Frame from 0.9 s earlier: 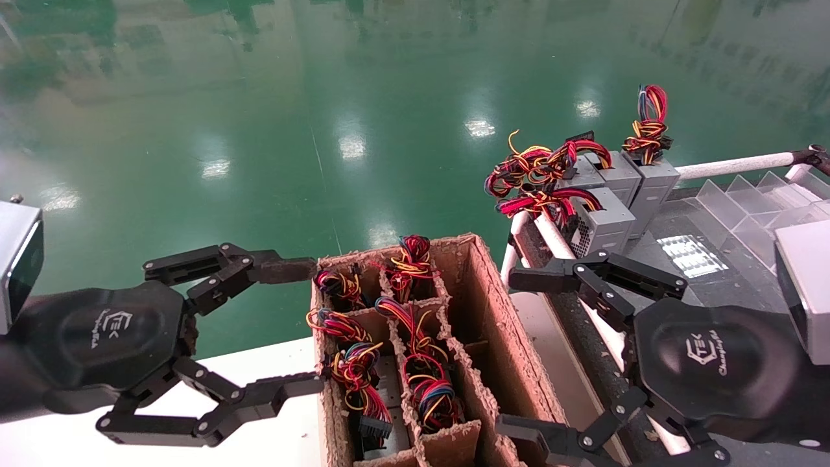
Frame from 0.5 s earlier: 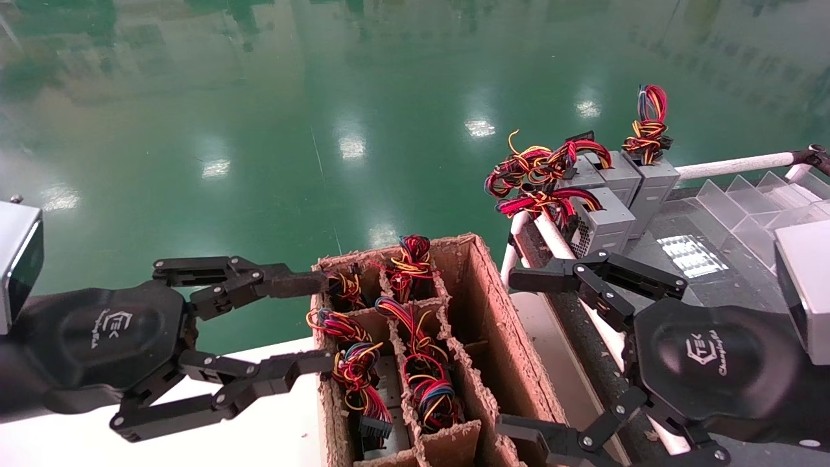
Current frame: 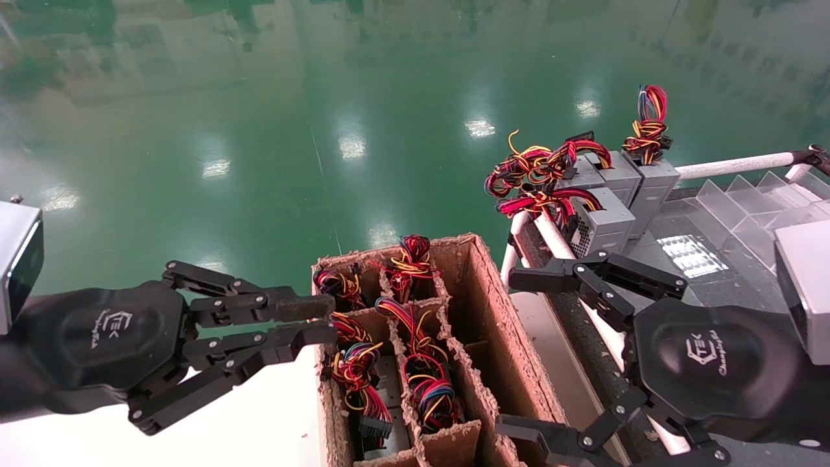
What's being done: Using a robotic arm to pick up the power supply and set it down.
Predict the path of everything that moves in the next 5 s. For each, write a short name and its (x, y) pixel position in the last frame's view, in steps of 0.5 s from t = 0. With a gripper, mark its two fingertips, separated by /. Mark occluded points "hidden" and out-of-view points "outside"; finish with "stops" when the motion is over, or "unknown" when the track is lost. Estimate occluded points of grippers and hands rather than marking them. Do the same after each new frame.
grey power supply with bundled cables: (434, 405) (434, 405) (434, 405) (434, 405) (434, 405) (434, 405) (434, 405) (432, 407) (438, 393) (462, 323) (546, 230)
robot's left gripper: (335, 336)/(334, 298) (336, 321)/(336, 312) (336, 327)/(335, 306) (331, 352)/(329, 285) (316, 382)/(316, 266) (309, 393)/(310, 260) stops
robot's right gripper: (501, 422)/(508, 306) (501, 423)/(508, 306) (496, 407)/(508, 310) (475, 433)/(482, 355) (452, 430)/(457, 361) (440, 424)/(447, 364) (437, 416)/(442, 380) (434, 408)/(436, 395) (435, 373)/(436, 367) (465, 273)/(467, 267) (565, 152)/(568, 146)

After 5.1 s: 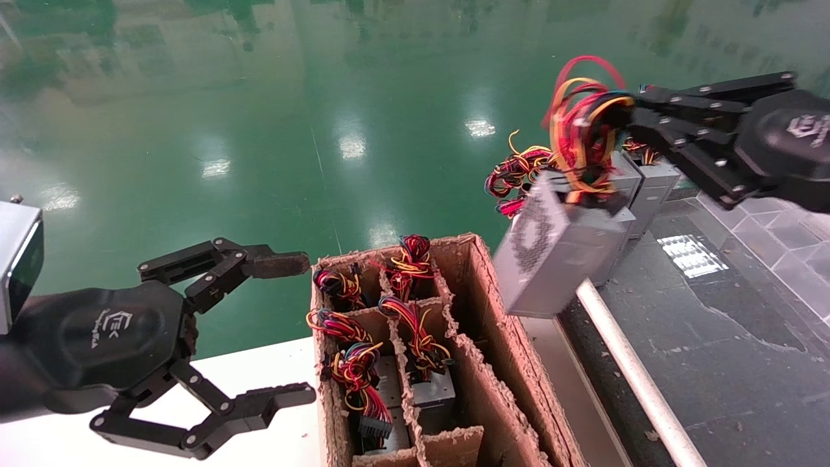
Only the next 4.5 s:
grey power supply with bundled cables: (565, 211) (621, 210) (677, 209) (669, 207) (641, 209) (635, 214) stops
robot's right gripper: (590, 138)/(593, 132) (714, 121)/(718, 116) (750, 137)/(755, 132) (688, 141)/(691, 137) (651, 142)/(654, 139) (646, 149)/(653, 140) (645, 174)/(663, 151) (703, 133)/(747, 104) (703, 103)/(756, 74) (651, 123)/(695, 86)

